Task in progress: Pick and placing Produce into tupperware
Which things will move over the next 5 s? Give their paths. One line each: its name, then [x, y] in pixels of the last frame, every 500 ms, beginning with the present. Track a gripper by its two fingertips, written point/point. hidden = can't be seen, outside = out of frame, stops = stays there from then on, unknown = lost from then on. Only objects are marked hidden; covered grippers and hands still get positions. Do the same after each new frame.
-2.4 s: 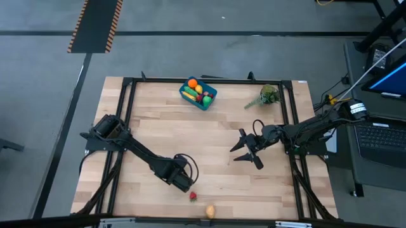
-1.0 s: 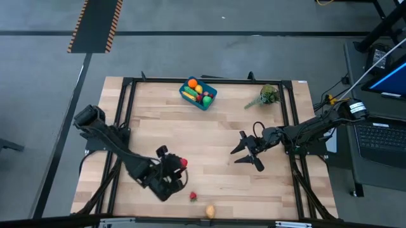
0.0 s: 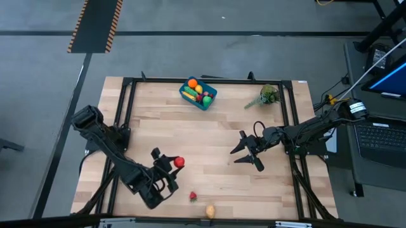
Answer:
red toy apple: [180, 162] [189, 151] [198, 139] [207, 128] [207, 116] [207, 104] [203, 95] [200, 89] [201, 85] stops
robot's left gripper: [180, 157]/[184, 165] [184, 146]/[188, 153] [196, 135]/[200, 142] [206, 124]/[210, 131] [211, 114]/[214, 120] [209, 103]/[211, 109] [203, 91]/[206, 96] [201, 87]/[203, 92] [199, 82]/[202, 87] [203, 84]/[205, 89] [202, 86]/[204, 91]
robot's right gripper: [234, 162]/[231, 154] [234, 163]/[230, 154] [234, 163]/[230, 154] [234, 163]/[230, 154] [235, 163]/[231, 154] [234, 163]/[231, 154] [229, 151]/[228, 142] [228, 143]/[227, 134] [227, 138]/[227, 129] stops

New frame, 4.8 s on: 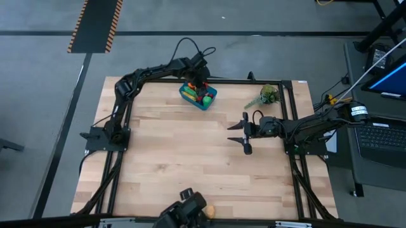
red toy apple: [204, 85] [204, 88] hidden hidden [207, 94] stops
robot's left gripper: [203, 85]/[206, 90] [202, 87]/[204, 92] [203, 89]/[206, 96] [202, 87]/[205, 95] [198, 92]/[200, 101] [180, 115]/[181, 126] [174, 127]/[172, 138] [173, 129]/[172, 140] [172, 138]/[169, 148] [170, 150]/[164, 160] [177, 161]/[173, 173]

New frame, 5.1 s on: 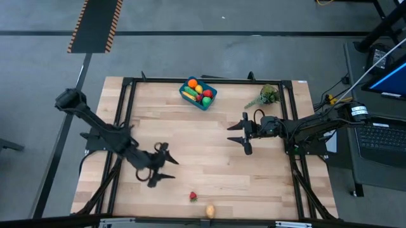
robot's left gripper: [178, 164]/[175, 176] [189, 170]/[183, 182] [194, 173]/[186, 182] [197, 180]/[189, 188] [195, 188]/[186, 195] [198, 192]/[189, 199] [199, 192]/[190, 199] [196, 193]/[190, 198] [195, 194]/[190, 198] [194, 187]/[190, 191] [195, 169]/[191, 173]

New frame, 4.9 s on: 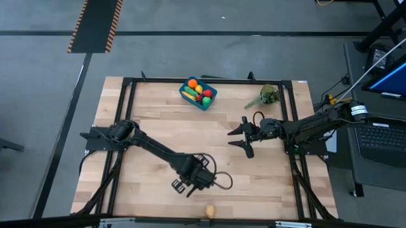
toy strawberry: hidden hidden hidden hidden hidden hidden [189, 119] [189, 111] [190, 101] [193, 93] hidden
robot's left gripper: [195, 174]/[191, 178] [194, 153]/[191, 157] [194, 142]/[192, 146] [197, 141]/[195, 146] [198, 131]/[197, 136] [192, 124]/[192, 129] [192, 115]/[192, 121] [191, 108]/[192, 114] [190, 97]/[192, 102] [193, 90]/[195, 94] [200, 87]/[201, 91]

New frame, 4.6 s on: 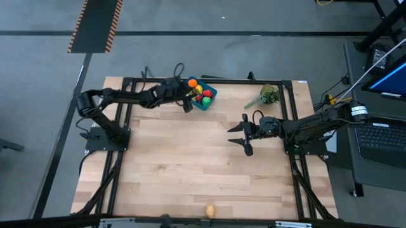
robot's left gripper: [195, 89]/[197, 94] [202, 86]/[203, 90] [201, 86]/[202, 90] [202, 88]/[203, 92] [202, 88]/[203, 91] [203, 88]/[204, 93] [202, 85]/[204, 90] [200, 95]/[201, 100] [184, 112]/[184, 118] [170, 122]/[169, 129] [166, 129]/[164, 136]
robot's right gripper: [228, 141]/[227, 132] [228, 141]/[228, 132] [228, 141]/[228, 133] [228, 141]/[228, 133] [228, 141]/[228, 133] [228, 141]/[228, 133] [228, 141]/[228, 133] [228, 141]/[228, 133] [227, 141]/[226, 132] [226, 148]/[224, 139] [232, 164]/[230, 156]

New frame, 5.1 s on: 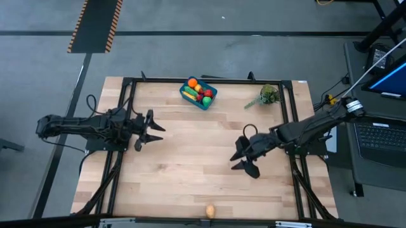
robot's right gripper: [232, 168]/[231, 160] [228, 183]/[228, 176] [228, 184]/[227, 176] [228, 184]/[226, 176] [227, 185]/[225, 175] [227, 184]/[224, 175] [227, 185]/[224, 174] [227, 186]/[224, 173] [223, 182]/[223, 169] [211, 188]/[214, 174] [207, 197]/[216, 185]

